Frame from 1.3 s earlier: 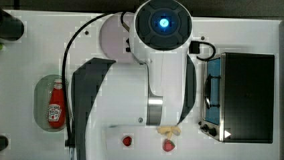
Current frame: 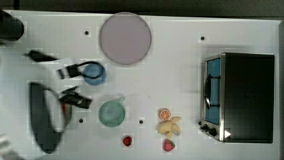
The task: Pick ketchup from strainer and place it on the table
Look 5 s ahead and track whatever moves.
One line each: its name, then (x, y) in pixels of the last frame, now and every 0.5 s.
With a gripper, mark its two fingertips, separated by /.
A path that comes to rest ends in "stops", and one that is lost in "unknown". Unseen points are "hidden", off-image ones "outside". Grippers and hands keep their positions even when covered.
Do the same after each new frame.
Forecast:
red ketchup bottle: (57, 105) (57, 105) (57, 105) (57, 105) (57, 105) (56, 103) (53, 99) (50, 94) (47, 89) (97, 69) hidden
gripper: (85, 101)/(59, 90) (46, 116)/(19, 113) (49, 113)/(25, 114) (60, 119)/(39, 119) (66, 117)/(46, 116) (63, 113)/(49, 113) (61, 116)/(47, 115) (51, 118)/(35, 115) (53, 104)/(35, 101) (94, 81)/(77, 75) (145, 73)/(129, 65)

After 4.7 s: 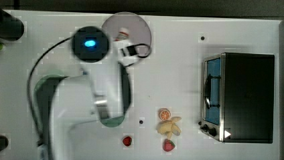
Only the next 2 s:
red ketchup bottle: (118, 61) hidden (167, 83) hidden hidden
gripper: (119, 76)/(103, 68) (160, 77)/(144, 68) (163, 95)/(150, 87) (157, 97)/(145, 90) (161, 100)/(144, 90)

